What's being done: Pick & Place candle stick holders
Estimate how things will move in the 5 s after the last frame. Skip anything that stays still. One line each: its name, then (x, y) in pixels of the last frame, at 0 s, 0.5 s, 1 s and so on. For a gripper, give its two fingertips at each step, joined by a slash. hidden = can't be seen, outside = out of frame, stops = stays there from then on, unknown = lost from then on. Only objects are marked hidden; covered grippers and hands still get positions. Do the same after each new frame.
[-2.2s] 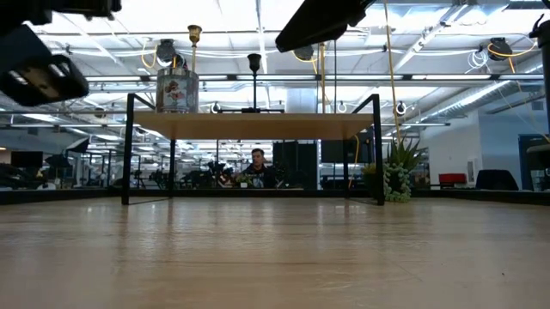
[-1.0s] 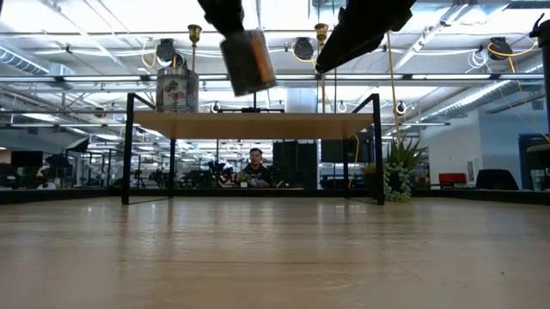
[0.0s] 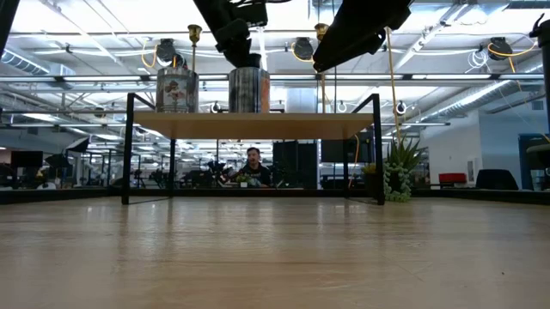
tin can with red heart on orange label: hidden hidden hidden hidden hidden hidden (547, 112) (354, 15) (342, 52) (340, 77) (340, 88)
robot's left gripper: (256, 79)/(256, 79) (254, 63)/(254, 63) outside (184, 4)/(181, 3) (168, 24)/(165, 22) (165, 20)/(163, 19) (167, 22)/(164, 20) stops
robot's right gripper: (307, 49)/(310, 58) (310, 49)/(311, 59) (409, 54)/(396, 67) outside outside outside outside (350, 11)/(350, 11) (342, 36)/(342, 36) (344, 76)/(344, 76) (340, 78)/(340, 78)

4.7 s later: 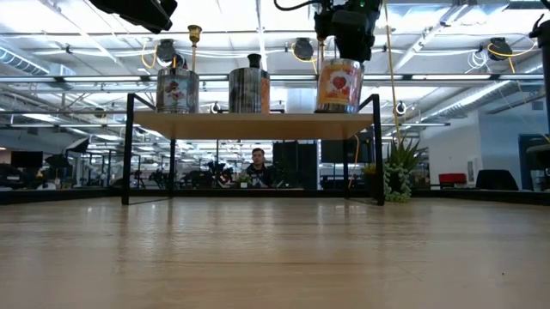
robot's left gripper: (167, 25)/(164, 23) (166, 26)/(164, 24) (164, 28)/(162, 27) (167, 16)/(165, 14) outside (119, 15)/(117, 14) (132, 54)/(129, 54) (138, 83)/(137, 83) (141, 69)/(140, 69) (113, 52)/(111, 51) (121, 69)/(119, 68)
robot's right gripper: (343, 78)/(343, 78) (339, 77)/(340, 78) (331, 75)/(333, 76) (335, 37)/(336, 39) outside (413, 1)/(406, 7) (433, 28)/(425, 33) (455, 26)/(446, 31) (468, 31)/(458, 37) (460, 43)/(450, 48) (457, 60)/(448, 65)

